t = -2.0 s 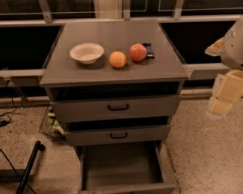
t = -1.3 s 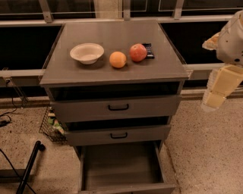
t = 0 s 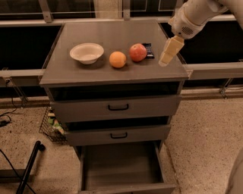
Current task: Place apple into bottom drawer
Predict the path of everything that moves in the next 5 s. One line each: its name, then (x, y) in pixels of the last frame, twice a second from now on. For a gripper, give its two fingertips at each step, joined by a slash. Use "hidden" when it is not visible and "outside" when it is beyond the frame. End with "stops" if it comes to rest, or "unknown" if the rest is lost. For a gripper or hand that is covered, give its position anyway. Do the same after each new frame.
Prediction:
robot gripper: (162, 64)/(169, 22) (159, 65)/(164, 24) (156, 65)/(159, 26) (149, 65)/(153, 27) (143, 65)/(149, 30) (139, 66)/(146, 34) (136, 67)/(144, 38) (133, 67)/(141, 38) (131, 65)/(137, 41) (130, 63)/(133, 46) (130, 61)/(132, 48)

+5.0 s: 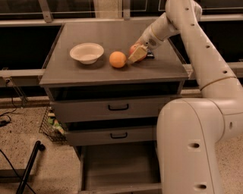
red apple: (138, 52) (137, 51) (136, 45) (144, 42) (150, 46) (153, 52) (152, 55) (157, 64) (161, 73) (161, 86) (157, 103)
robot gripper: (130, 61)/(132, 48) (130, 59)/(132, 46) (129, 54)/(131, 40) (136, 52)/(138, 36) (142, 56)/(143, 40) (145, 63)/(146, 46) (144, 64)/(145, 47) (149, 75)/(150, 57) (153, 84)/(154, 66) (152, 97)/(154, 78) (149, 113)/(151, 94)

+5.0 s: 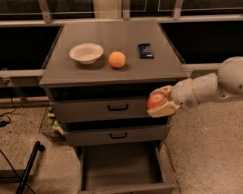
red apple: (157, 103) (154, 114) (153, 117) (151, 124) (147, 132) (147, 134) (144, 140) (142, 149) (138, 155) (137, 156) (135, 158)
robot gripper: (149, 113)/(151, 94) (147, 125)/(148, 105) (146, 128)/(147, 108) (145, 134)/(145, 115) (141, 141)/(142, 123) (140, 143)/(142, 125) (138, 149)/(139, 131) (136, 158)/(138, 141) (132, 163)/(134, 147) (131, 164)/(134, 148) (129, 166)/(131, 151)

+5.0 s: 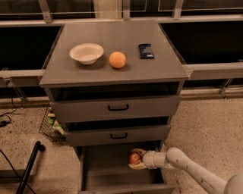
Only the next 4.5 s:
red apple: (135, 158) (133, 160) (131, 162) (130, 162) (129, 163) (129, 163) (129, 164) (130, 164) (131, 164) (132, 164)
robot gripper: (129, 166)/(131, 151) (128, 167)/(129, 153) (126, 168)/(128, 155) (125, 169)/(127, 156) (125, 169)/(126, 156) (125, 169)/(126, 156) (125, 170)/(126, 157) (125, 171)/(127, 156) (126, 176)/(130, 153) (126, 179)/(132, 150)

